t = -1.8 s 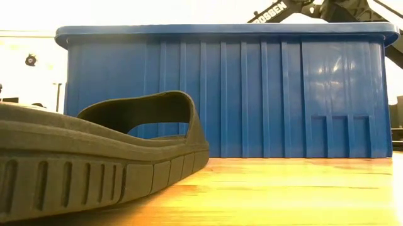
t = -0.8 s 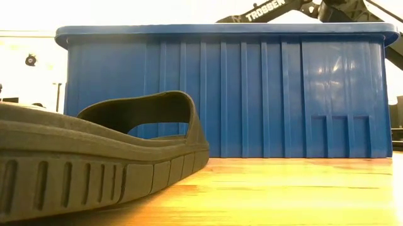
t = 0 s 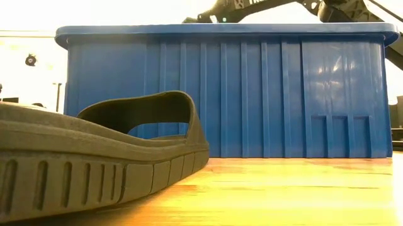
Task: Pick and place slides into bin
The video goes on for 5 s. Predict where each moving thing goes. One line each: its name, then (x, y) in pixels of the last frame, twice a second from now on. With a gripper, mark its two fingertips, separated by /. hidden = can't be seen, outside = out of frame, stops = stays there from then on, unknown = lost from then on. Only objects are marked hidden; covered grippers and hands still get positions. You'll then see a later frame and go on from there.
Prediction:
olive slide sandal: (101, 154) (101, 154) (101, 154) (101, 154) (101, 154) (101, 154) (100, 153) (100, 150) (132, 69) hidden (174, 9)
right gripper: outside outside outside outside outside (124, 68)/(149, 82) (134, 103)/(148, 100) (147, 127)/(151, 124) (173, 63)/(178, 62) outside outside

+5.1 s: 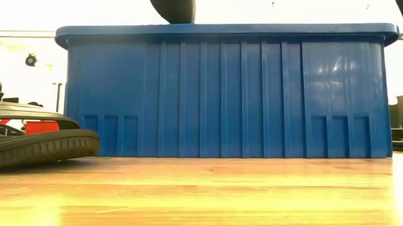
olive slide sandal: (174, 9) (185, 13) (201, 23) hidden hidden hidden hidden hidden hidden hidden hidden

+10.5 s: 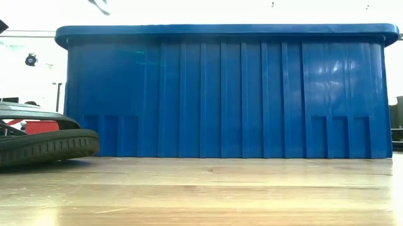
dark slide sandal: hidden hidden (183, 3) hidden (198, 13) hidden hidden hidden hidden hidden hidden

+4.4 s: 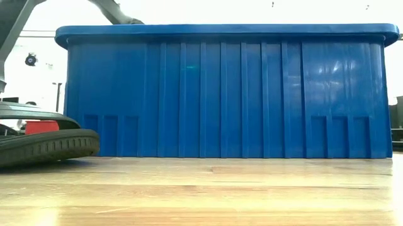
left gripper: outside outside outside outside outside outside outside (25, 51)/(60, 33) (28, 59)/(59, 51) (23, 75)/(51, 77) (10, 91)/(38, 101)

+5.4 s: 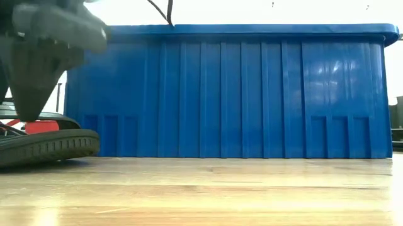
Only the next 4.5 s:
dark slide sandal: (42, 137) (28, 139) (24, 139) (23, 134) (34, 112) (54, 78) hidden hidden (201, 14) hidden
left gripper: (0, 104)/(28, 121) (0, 126)/(9, 131) (0, 130)/(4, 134) (0, 131)/(4, 135) outside outside outside outside (186, 26)/(191, 26) outside

